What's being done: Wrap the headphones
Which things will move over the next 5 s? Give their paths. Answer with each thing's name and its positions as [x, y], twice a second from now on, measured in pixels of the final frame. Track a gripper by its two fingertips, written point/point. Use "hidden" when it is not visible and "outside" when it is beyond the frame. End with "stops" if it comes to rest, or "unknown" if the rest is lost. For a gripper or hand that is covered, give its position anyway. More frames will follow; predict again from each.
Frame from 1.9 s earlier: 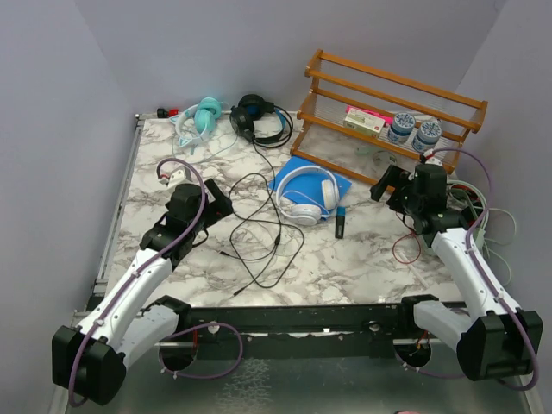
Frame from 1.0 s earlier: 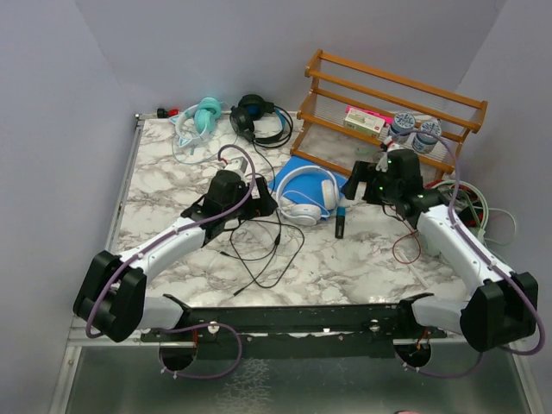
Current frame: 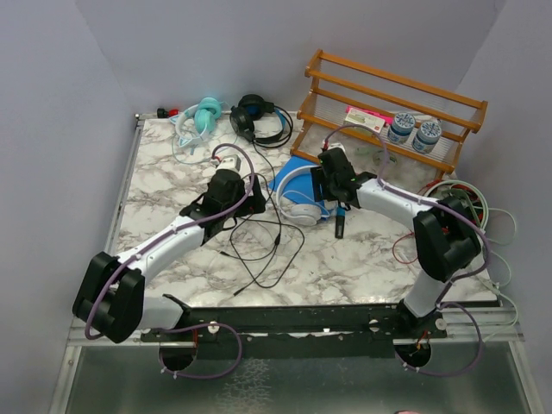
white headphones: [308, 196] [347, 181] [377, 172] [374, 183] [361, 195] [344, 206] [317, 208] [305, 209] [302, 210] [302, 209] [278, 187]
black headset cable: [262, 228] [264, 228] [265, 228] [263, 228] [245, 217] [223, 204] stops
robot's left gripper: [237, 203]/[265, 200] [229, 203]/[255, 197] [255, 193]/[280, 192] [262, 194]/[263, 194] [177, 151]/[178, 151] [153, 149]/[174, 132] [246, 166]/[274, 167] [267, 184]/[294, 191] [270, 197]/[292, 204] [275, 197]/[278, 198] [252, 188]/[255, 189]
robot's right gripper: [318, 194]/[338, 191] [355, 173]/[368, 174] [403, 179]/[416, 185] [398, 190]/[412, 195] [423, 195]/[435, 204] [375, 203]/[388, 205] [338, 201]/[349, 199] [325, 203]/[336, 200] [324, 200]/[335, 197] [318, 200]/[335, 195] [319, 197]/[347, 188]

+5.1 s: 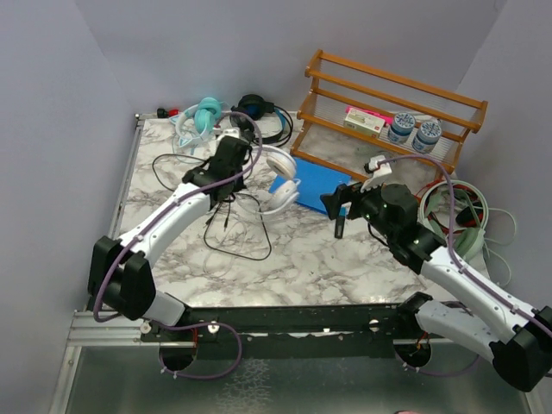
white headphones: [269, 179] [263, 154] [276, 138] [281, 120] [272, 104] [250, 92] [230, 83] [246, 95] [257, 102] [264, 105] [269, 104]
robot's left gripper: [234, 181]/[237, 181] [226, 156]/[229, 155] [241, 141]/[245, 140] [250, 127]/[253, 126] [243, 100]/[246, 99] [194, 101]/[197, 99] [204, 100]/[206, 98] [219, 111]/[221, 109] [243, 126]/[245, 125] [244, 125]/[246, 123] [244, 118]/[246, 116]
robot's right gripper: [321, 197]/[348, 188] [307, 220]/[325, 204] [284, 232]/[293, 210] [258, 228]/[264, 207] [243, 212]/[243, 210] [289, 164]/[289, 164] [311, 143]/[311, 142] [291, 229]/[309, 210] [265, 224]/[279, 202] [254, 218]/[266, 197] [245, 198]/[247, 194]

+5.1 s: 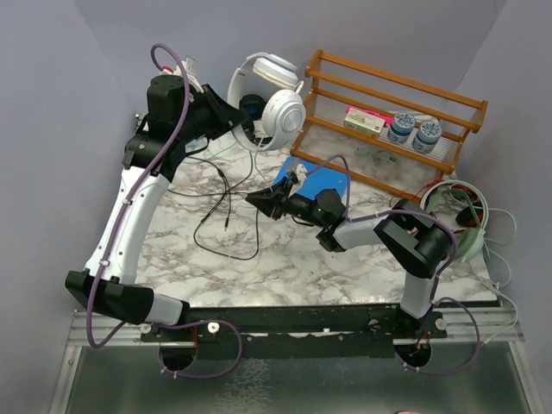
white headphones: [269, 102] [269, 106] [274, 127] [280, 164] [278, 187] [271, 196] [263, 205] [266, 176] [269, 150] [270, 147] [272, 145]
robot's left gripper: [243, 116]/[246, 115] [235, 112]/[238, 111] [245, 129]/[248, 128] [257, 160]/[260, 161] [249, 154]/[251, 157] [251, 157]/[252, 160] [246, 159]/[248, 162] [230, 149]/[233, 149] stops
robot's right gripper: [246, 198]/[247, 195] [281, 200]/[281, 200] [300, 168]/[300, 167] [312, 144]/[312, 144] [308, 156]/[308, 156] [305, 175]/[305, 175] [294, 189]/[293, 188] [277, 192]/[277, 191] [288, 201]/[292, 194] [303, 216]/[320, 201] [293, 213]/[307, 201]

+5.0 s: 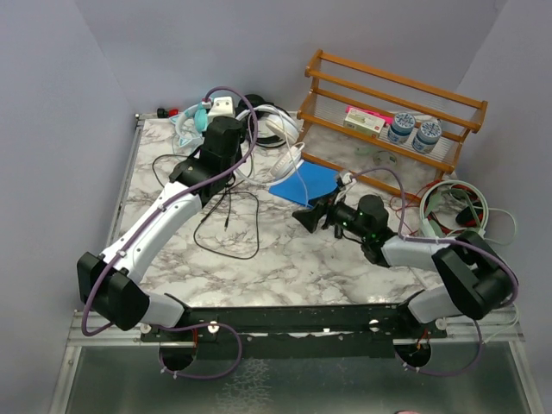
white headphones: [272, 145] [273, 144] [280, 137] [286, 131] [297, 137] [300, 160] [289, 189] [278, 205] [266, 200] [277, 185] [289, 158]
robot's left gripper: [229, 146]/[233, 146] [230, 146]/[233, 145] [237, 139]/[240, 139] [249, 136]/[252, 135] [263, 137]/[265, 136] [287, 149]/[288, 150] [284, 172]/[285, 175] [272, 155]/[273, 159] [259, 154]/[259, 158] [259, 148]/[261, 151] [253, 149]/[256, 149]
robot's right gripper: [293, 213]/[307, 201] [282, 201]/[282, 201] [262, 237]/[262, 237] [273, 232]/[273, 232] [289, 217]/[289, 217] [301, 190]/[301, 190] [309, 177]/[309, 177] [310, 191]/[310, 190] [306, 196]/[306, 195] [289, 197]/[289, 196] [283, 196]/[284, 195]

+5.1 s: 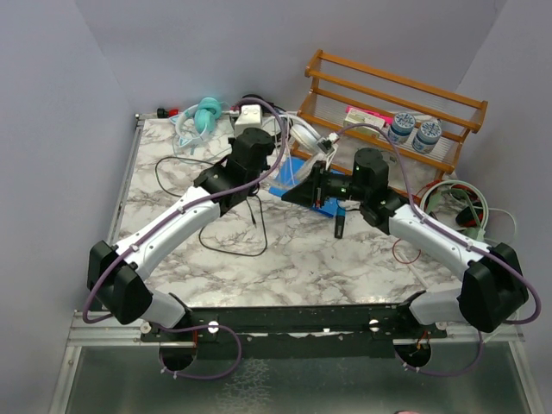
white headphones: [292, 153] [292, 145] [292, 143] [290, 142] [292, 148] [297, 160] [297, 178] [296, 195] [288, 194] [283, 186] [283, 177]
robot's left gripper: [253, 150]/[257, 149] [249, 149]/[253, 148] [252, 149]/[255, 148] [254, 149]/[257, 148] [252, 153]/[255, 152] [266, 163]/[268, 163] [278, 181]/[280, 181] [275, 192]/[277, 192] [262, 190]/[265, 191] [247, 183]/[250, 183] [250, 180]/[253, 180]
robot's right gripper: [283, 198]/[283, 198] [288, 210]/[289, 209] [292, 214]/[293, 212] [293, 216]/[293, 216] [297, 213]/[297, 213] [299, 204]/[299, 204] [298, 221]/[298, 221] [298, 234]/[301, 231] [299, 234]/[306, 231] [307, 226]/[317, 224] [300, 221]/[307, 239]

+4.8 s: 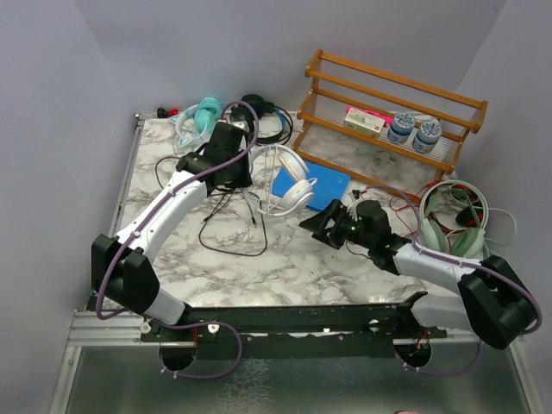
white headphones: [280, 180] [287, 172] [292, 170] [292, 168] [292, 167] [292, 166] [292, 166] [280, 160] [272, 153] [268, 149] [257, 140]
robot's left gripper: [248, 182]/[251, 181] [256, 177]/[259, 177] [259, 174]/[262, 173] [259, 173]/[262, 173] [259, 172]/[262, 172] [259, 172]/[262, 171] [258, 171]/[261, 170] [238, 164]/[242, 164] [227, 158]/[231, 158] [227, 156]/[230, 155] [219, 148]/[222, 147]
robot's right gripper: [301, 224]/[312, 235] [289, 213]/[291, 233] [272, 207]/[272, 224] [265, 210]/[265, 225] [265, 208]/[264, 223] [265, 209]/[265, 213] [275, 215]/[275, 215] [287, 213]/[287, 213] [306, 211]/[306, 211] [290, 226]/[290, 226] [276, 218]/[277, 219]

